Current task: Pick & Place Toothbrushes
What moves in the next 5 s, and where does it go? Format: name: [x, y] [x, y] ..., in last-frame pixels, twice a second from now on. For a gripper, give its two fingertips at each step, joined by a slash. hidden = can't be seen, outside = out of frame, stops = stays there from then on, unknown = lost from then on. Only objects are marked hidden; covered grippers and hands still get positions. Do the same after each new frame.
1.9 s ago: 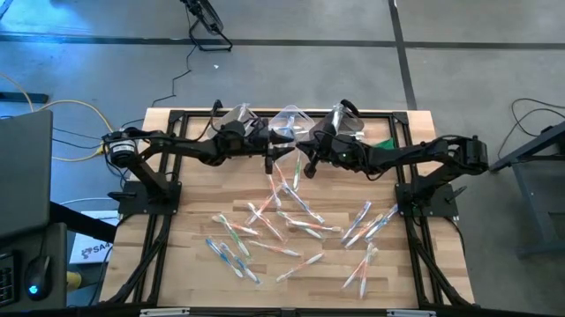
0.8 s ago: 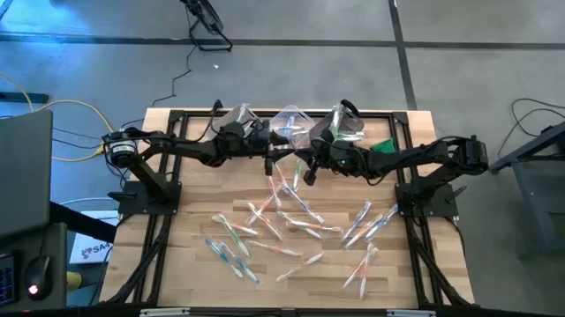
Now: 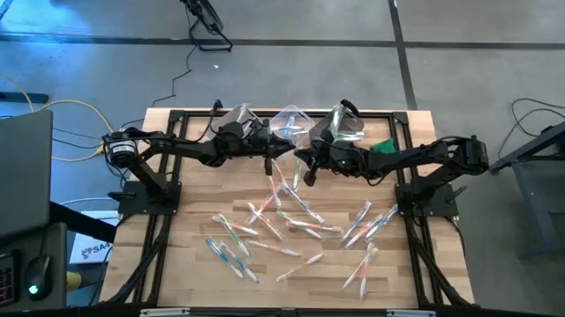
blue wrapped toothbrush: [291, 145] [292, 145] [293, 138] [290, 132] [285, 127] [284, 128] [284, 130] [284, 133] [284, 135] [284, 137] [292, 137]
robot's left gripper: [296, 145]/[296, 146] [296, 145]/[296, 146] [295, 140]/[295, 141] [291, 119]/[291, 120] [286, 117]/[286, 118] [286, 124]/[286, 125] [283, 120]/[288, 127] [282, 118]/[288, 124] [271, 119]/[272, 119] [265, 122]/[265, 122] [274, 130]/[274, 130]
robot's right gripper: [294, 152]/[295, 152] [292, 158]/[295, 150] [307, 152]/[314, 138] [310, 155]/[317, 142] stops

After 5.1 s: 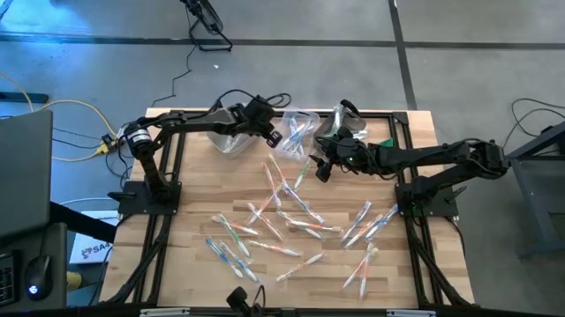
robot's left gripper: [273, 127]/[273, 127] [277, 123]/[277, 123] [280, 146]/[280, 146] [286, 155]/[286, 155] [284, 154]/[284, 154] [278, 155]/[278, 155] [266, 156]/[266, 156] [263, 155]/[263, 155] [262, 154]/[262, 154] [264, 162]/[264, 162] [263, 165]/[263, 165]
robot's right gripper: [309, 155]/[317, 142] [312, 161]/[318, 148] [318, 163]/[322, 156] [319, 163]/[320, 159] [319, 162]/[320, 159] [313, 165]/[313, 165] [310, 158]/[310, 158] [299, 155]/[299, 155] [301, 154]/[302, 154] [315, 161]/[315, 161] [323, 166]/[323, 166]

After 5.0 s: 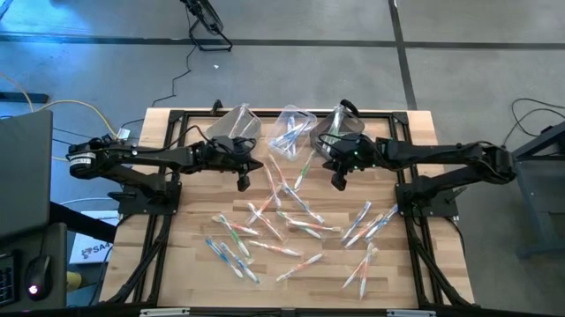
robot's left gripper: [263, 165]/[263, 165] [265, 163]/[265, 163] [264, 160]/[264, 160] [269, 160]/[269, 160] [270, 162]/[269, 166] [271, 170]/[268, 179] [271, 175]/[268, 183] [274, 179]/[270, 187] [267, 183]/[264, 191] [265, 187]/[265, 188] [261, 181]/[261, 182]
robot's right gripper: [323, 166]/[323, 166] [328, 166]/[328, 166] [339, 162]/[339, 162] [342, 169]/[342, 169] stops

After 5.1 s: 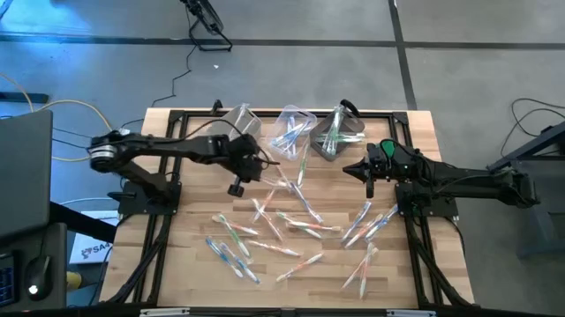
orange wrapped toothbrush: [264, 179] [242, 132] [240, 125] [240, 120] [240, 121] [240, 125] [239, 128] [239, 130] stops
robot's left gripper: [260, 180]/[259, 180] [254, 142]/[254, 143] [242, 120]/[242, 120] [239, 122]/[240, 122] [239, 124]/[240, 124] [239, 124]/[239, 124] [236, 124]/[239, 127] stops

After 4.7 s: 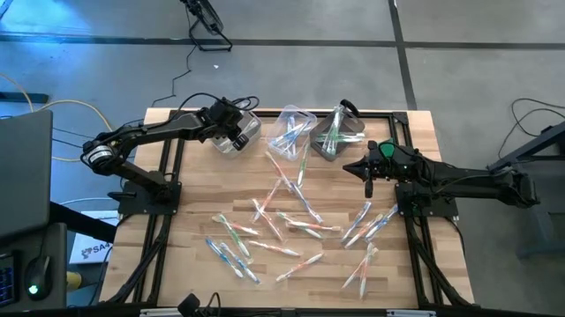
robot's left gripper: [236, 125]/[240, 128] [238, 126]/[241, 130] [243, 125]/[246, 129] [248, 127]/[251, 131] [252, 130]/[255, 134] [260, 148]/[262, 153] [264, 159]/[265, 164] [266, 157]/[267, 162] [266, 157]/[267, 162] [266, 157]/[268, 162] [270, 168]/[272, 174]

